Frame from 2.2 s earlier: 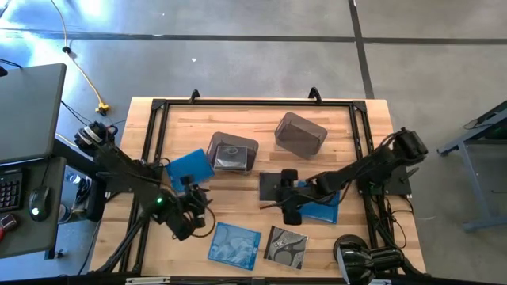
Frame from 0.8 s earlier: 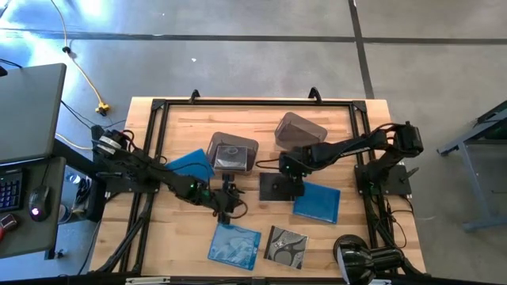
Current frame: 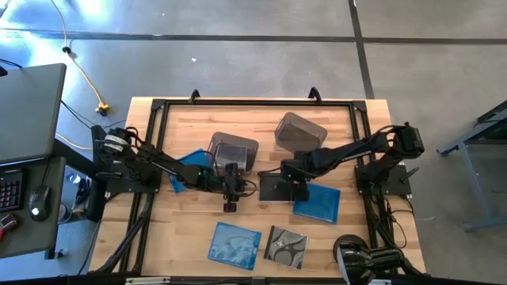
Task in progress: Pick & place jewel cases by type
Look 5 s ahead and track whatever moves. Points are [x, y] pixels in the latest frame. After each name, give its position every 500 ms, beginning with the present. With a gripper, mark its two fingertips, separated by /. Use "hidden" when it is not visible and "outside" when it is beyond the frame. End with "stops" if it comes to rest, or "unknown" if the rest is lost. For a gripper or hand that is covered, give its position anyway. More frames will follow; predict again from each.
translucent gray plastic bin: [232, 154] [232, 153] [232, 153] [232, 153] [232, 153] [242, 140] [245, 136] stops
clear gray jewel case: [231, 157] [231, 157] [231, 157] [231, 157] [231, 157] [241, 144] [244, 139] stops
robot's left gripper: [248, 185]/[247, 194] [250, 186]/[249, 195] [246, 177]/[246, 185] [232, 182]/[234, 189] [225, 170]/[226, 171] [236, 156]/[237, 157] [241, 156]/[242, 157] [243, 189]/[243, 190] [247, 180]/[245, 188] [255, 181]/[250, 186] [259, 180]/[253, 184]
robot's right gripper: [293, 187]/[293, 176] [295, 190]/[296, 179] [293, 192]/[294, 181] [292, 192]/[292, 181] [291, 192]/[291, 181] [291, 192]/[292, 181] [291, 192]/[292, 181] [290, 192]/[291, 181] [287, 196]/[287, 185] [290, 194]/[291, 183] [289, 193]/[289, 182]

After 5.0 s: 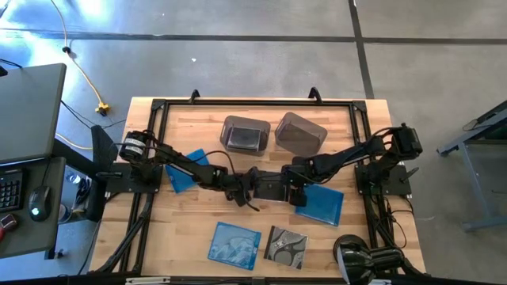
black jewel case: [270, 187] [272, 187] [272, 193] [275, 194] [278, 189] [279, 186] [278, 184] [277, 183] [278, 184] [280, 188] [281, 190]
robot's left gripper: [259, 180]/[253, 184] [262, 186]/[256, 189] [266, 194]/[260, 197] [270, 193]/[264, 195] [277, 187]/[270, 189] [282, 183]/[276, 188] [283, 183]/[278, 188] [284, 187]/[278, 192] [286, 186]/[281, 191] stops
robot's right gripper: [289, 193]/[289, 182] [289, 193]/[289, 182] [289, 193]/[290, 182] [290, 194]/[290, 183] [291, 195]/[290, 184] [290, 197]/[289, 186] [288, 197]/[286, 186] [285, 192]/[284, 181] [279, 197]/[277, 185] [279, 198]/[278, 187] [281, 194]/[279, 182]

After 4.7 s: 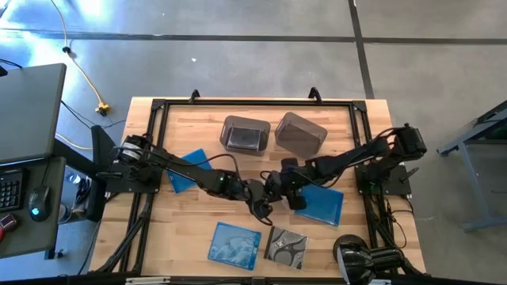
black jewel case: [281, 190] [281, 190] [272, 206] stops
robot's left gripper: [287, 189]/[282, 195] [288, 187]/[283, 193] [288, 189]/[283, 194] [284, 191]/[279, 198] [258, 208]/[253, 216] [241, 181]/[239, 189] [243, 184]/[242, 189] [248, 185]/[246, 190] [257, 192]/[256, 201] [261, 194]/[262, 202] [261, 197]/[262, 205]
robot's right gripper: [280, 196]/[278, 185] [282, 195]/[279, 184] [280, 196]/[277, 184] [279, 195]/[276, 183] [278, 194]/[276, 182] [281, 206]/[278, 193] [283, 215]/[280, 203] [288, 217]/[285, 205] stops

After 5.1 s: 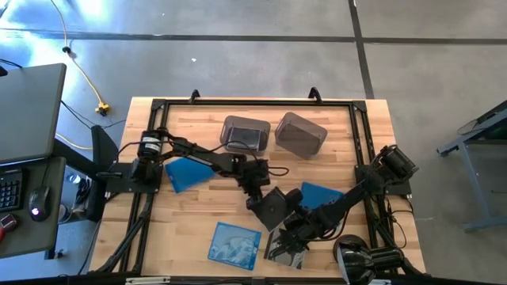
black jewel case: [273, 209] [272, 209] [272, 211] [273, 215] [270, 199] [259, 179] [245, 164] [235, 147] [243, 131] [246, 128] [246, 127]
robot's left gripper: [262, 199]/[263, 207] [263, 201]/[263, 208] [262, 202]/[263, 209] [262, 201]/[261, 209] [245, 161]/[245, 171] [218, 106]/[222, 118] [202, 95]/[208, 107] [205, 102]/[210, 113] stops
robot's right gripper: [289, 213]/[285, 203] [286, 211]/[282, 203] [284, 206]/[283, 205] [285, 214]/[284, 214] [280, 197]/[280, 197] [271, 172]/[271, 171] [252, 161]/[252, 160] [245, 143]/[245, 142] [249, 132]/[249, 131] [251, 135]/[251, 126] [252, 159]/[251, 149]

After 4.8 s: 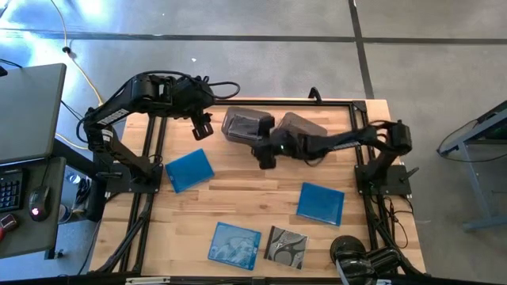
glossy black jewel case: [286, 247] [286, 247] [286, 247] [283, 240] [278, 229] [273, 215] [267, 201] [262, 189] stops
glossy light blue disc case: [234, 245] [234, 245] [234, 245] [233, 244] [230, 243] [229, 241] stops
robot's left gripper: [205, 101]/[210, 113] [203, 113]/[208, 124] [225, 142]/[229, 152] [232, 144]/[235, 154] [232, 143]/[235, 154] [229, 145]/[232, 155] [225, 157]/[227, 167] [240, 181]/[238, 191] [242, 183]/[238, 192] [240, 175]/[236, 183] [244, 178]/[239, 187]
robot's right gripper: [248, 144]/[248, 134] [264, 201]/[260, 190] [275, 247]/[270, 240] [279, 254]/[275, 247] [273, 235]/[268, 228] [255, 191]/[252, 184] [262, 178]/[260, 171] [278, 175]/[276, 168] [278, 178]/[277, 171] [285, 187]/[285, 180] [283, 201]/[284, 194]

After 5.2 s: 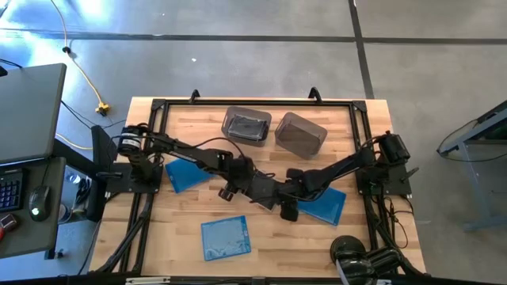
robot's left gripper: [247, 180]/[242, 189] [241, 182]/[237, 191] [252, 183]/[249, 193] [250, 194]/[247, 204] [250, 183]/[249, 193] [232, 179]/[232, 190] [244, 202]/[242, 213] [253, 193]/[252, 202] [257, 195]/[254, 204] [260, 191]/[255, 199] [260, 189]/[255, 197]
robot's right gripper: [284, 200]/[285, 193] [297, 180]/[295, 173] [282, 172]/[280, 166] [281, 176]/[279, 169] [279, 179]/[275, 173] [280, 176]/[277, 170] [278, 177]/[275, 171] [280, 174]/[277, 168] [279, 178]/[277, 172] [278, 175]/[275, 168] [278, 182]/[273, 174]

